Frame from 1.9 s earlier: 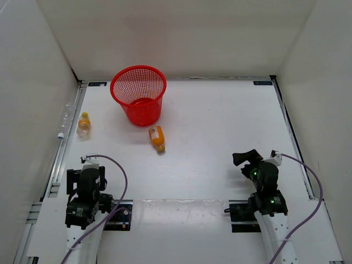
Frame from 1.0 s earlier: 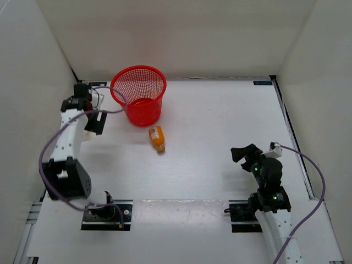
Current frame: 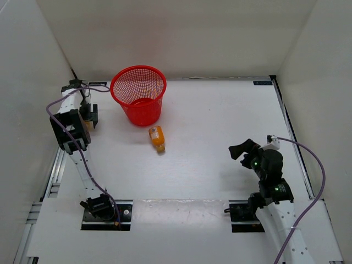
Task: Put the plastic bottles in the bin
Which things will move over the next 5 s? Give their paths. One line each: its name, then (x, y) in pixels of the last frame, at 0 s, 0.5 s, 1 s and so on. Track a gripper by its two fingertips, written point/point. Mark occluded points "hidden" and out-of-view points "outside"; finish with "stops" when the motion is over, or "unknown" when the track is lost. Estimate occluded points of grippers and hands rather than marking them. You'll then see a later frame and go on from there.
red mesh bin: (139, 95) (139, 95) (139, 95) (141, 95) (141, 96) (140, 95) (137, 92) (136, 91) (136, 91) (145, 90) (144, 92)
small yellow-capped bottle: (84, 125) (84, 125) hidden (140, 100) (142, 108) (141, 109) (137, 107) (136, 107) (136, 107) (142, 106) (146, 107)
orange juice bottle: (157, 139) (157, 139) (157, 139) (157, 139) (157, 139) (157, 139) (155, 140) (159, 146) (136, 88) (139, 92) (140, 97)
robot's left gripper: (77, 128)/(94, 127) (82, 128)/(93, 127) (131, 58)/(144, 65) (139, 91)/(152, 100) (119, 76)/(138, 84) (54, 125)/(78, 123) (59, 144)/(82, 142) (59, 145)/(81, 142) (56, 148)/(78, 149) (43, 149)/(64, 150) (44, 141)/(64, 143)
robot's right gripper: (230, 147)/(244, 154) (230, 146)/(244, 153) (223, 147)/(236, 153) (220, 148)/(233, 153) (183, 134)/(198, 131) (153, 138)/(167, 130) (149, 142)/(163, 136) (155, 147)/(166, 142) (129, 100)/(140, 91) (138, 86)/(150, 82) (132, 86)/(147, 81)

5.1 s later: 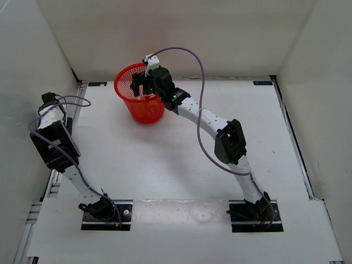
orange juice bottle: (140, 98) (136, 102) (141, 102) (141, 103) (141, 103) (141, 103) (141, 103) stops
clear plastic bottle: hidden hidden hidden hidden (103, 47) (138, 55) (152, 66) (147, 90) (147, 99) stops
robot's left gripper: (44, 139)/(63, 141) (56, 137)/(69, 140) (57, 135)/(63, 136) (55, 125)/(62, 127) (65, 81)/(74, 84) (112, 73)/(118, 80) (134, 87)/(140, 92) (130, 93)/(145, 102) (95, 67)/(116, 73) (62, 162)/(83, 158) (67, 170)/(88, 165)
robot's right gripper: (131, 85)/(147, 79) (133, 76)/(150, 68) (131, 80)/(148, 72) (137, 83)/(154, 75) (161, 89)/(181, 82) (190, 103)/(211, 99) (195, 109)/(216, 105) (197, 110)/(218, 106) (198, 112)/(219, 108) (234, 137)/(253, 144) (244, 147)/(260, 158)

